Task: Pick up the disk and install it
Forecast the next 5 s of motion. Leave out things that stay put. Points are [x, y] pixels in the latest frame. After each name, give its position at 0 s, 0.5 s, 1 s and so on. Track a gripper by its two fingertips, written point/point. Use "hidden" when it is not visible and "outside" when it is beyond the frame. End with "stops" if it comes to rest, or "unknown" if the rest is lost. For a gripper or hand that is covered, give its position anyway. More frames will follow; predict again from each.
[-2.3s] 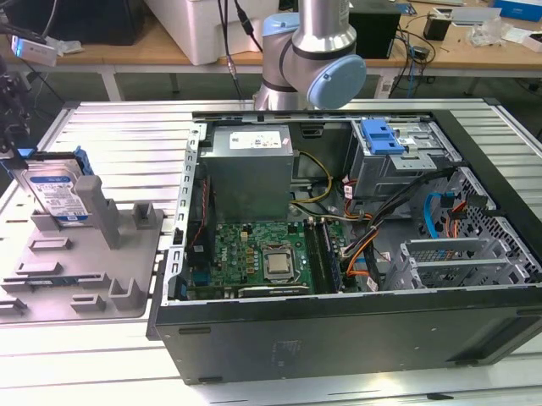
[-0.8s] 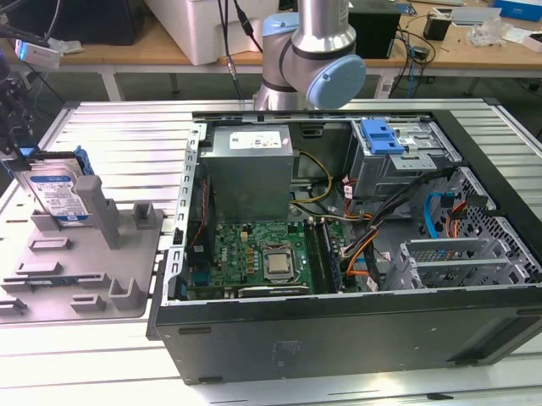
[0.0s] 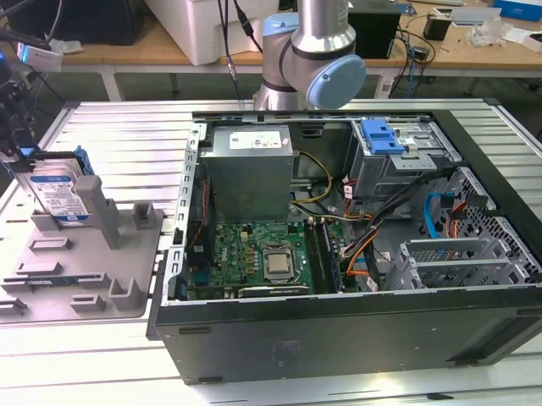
gripper: [31, 159]/[22, 174] [32, 160]/[23, 176] [32, 162]/[24, 177] [33, 163]/[25, 178] [35, 166]/[26, 181] stops

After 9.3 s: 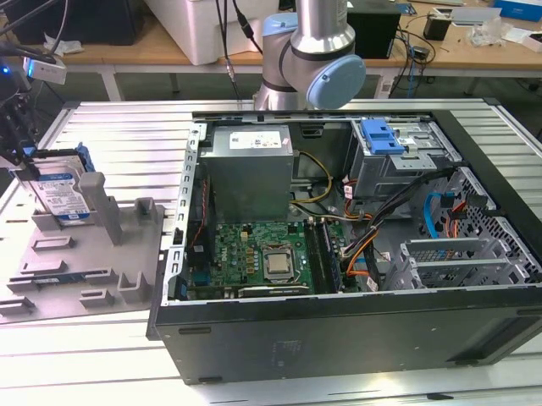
hard disk in blue caddy: [63, 187] [62, 185] [61, 183] [60, 181] [59, 179] [55, 174] [50, 167] [45, 160] [40, 151] [36, 144] [31, 135]
gripper: [35, 170]/[29, 182] [35, 170]/[29, 182] [35, 169]/[28, 181] [33, 167]/[27, 178] [30, 163]/[24, 174] [28, 159]/[21, 171] [23, 151]/[16, 163] [16, 140]/[8, 151] [11, 132]/[3, 143] [4, 121]/outside outside

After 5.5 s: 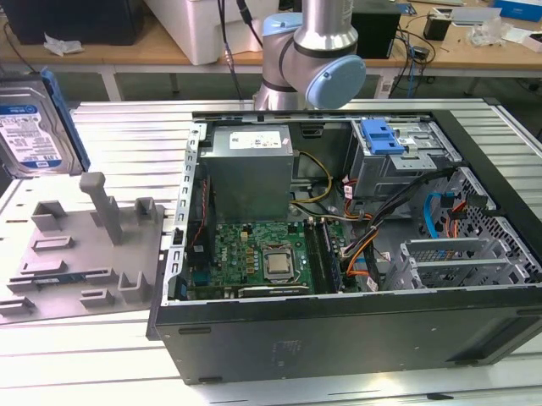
hard disk in blue caddy: [26, 128] [22, 120] [13, 100] [8, 83] [10, 74] [13, 65] [18, 61] [24, 60] [30, 60] [33, 59] [36, 59]

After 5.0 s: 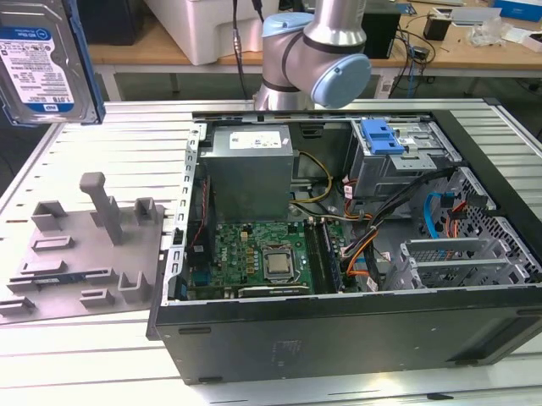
hard disk in blue caddy: [36, 59] [50, 61] [63, 64] [77, 66] [92, 69] [104, 72] [121, 76] [133, 79] [150, 83] [172, 87] [194, 92]
gripper: outside [8, 27]/outside [23, 29]/[13, 38] [40, 32]/[31, 42] [56, 35]/[48, 45] [68, 38]/[61, 48] [84, 42]/[77, 52] [100, 45]/[94, 56] [115, 48]/[111, 60] [137, 53]/[133, 64] [159, 57]/[156, 69]

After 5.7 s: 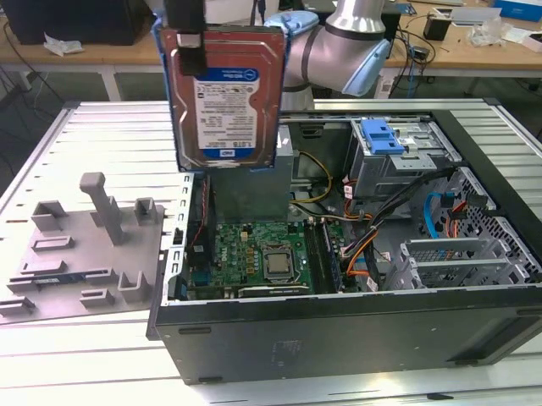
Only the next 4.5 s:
hard disk in blue caddy: [224, 98] [249, 102] [276, 107] [306, 113] [325, 116] [345, 119] [349, 120] stops
gripper: [194, 64]/[194, 77] [220, 68]/[222, 81] [247, 72]/[250, 86] [270, 76]/[275, 90] [293, 80]/[299, 94] [318, 84]/[326, 98] [321, 84]/[330, 99] stops

